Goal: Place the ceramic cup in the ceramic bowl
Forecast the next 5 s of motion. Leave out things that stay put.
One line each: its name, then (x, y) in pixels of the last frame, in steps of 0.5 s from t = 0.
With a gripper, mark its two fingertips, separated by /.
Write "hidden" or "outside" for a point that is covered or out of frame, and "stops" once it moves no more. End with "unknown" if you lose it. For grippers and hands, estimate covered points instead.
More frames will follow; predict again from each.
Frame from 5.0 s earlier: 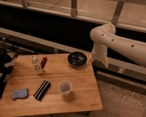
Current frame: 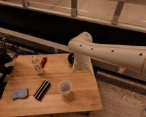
robot's right gripper: (74, 74)/(91, 74) (73, 75)/(91, 74) (72, 76)/(90, 75) (71, 77)/(89, 76) (71, 78)/(88, 77) (70, 79)/(88, 78) (69, 80)/(87, 78) (68, 83)/(85, 80) (67, 84)/(84, 81) stops

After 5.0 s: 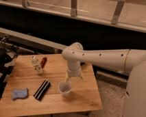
translucent white cup: (65, 88) (66, 87) (66, 87) (66, 86) (67, 85) (67, 85) (68, 84) (68, 84) (68, 83) (69, 83) (69, 82)
robot's right gripper: (67, 84)/(83, 81) (67, 84)/(83, 81) (66, 84)/(83, 81) (66, 84)/(82, 81) (66, 84)/(82, 81) (66, 87)/(82, 83) (68, 87)/(79, 85) (73, 86)/(75, 86) (74, 83)/(75, 83) (74, 81)/(75, 81) (74, 80)/(76, 79)

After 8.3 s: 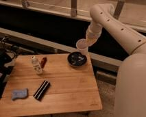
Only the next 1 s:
translucent white cup: (82, 47) (79, 51) (78, 54)
robot's right gripper: (88, 46)/(89, 46) (85, 50)/(86, 50) (83, 53)/(84, 53)

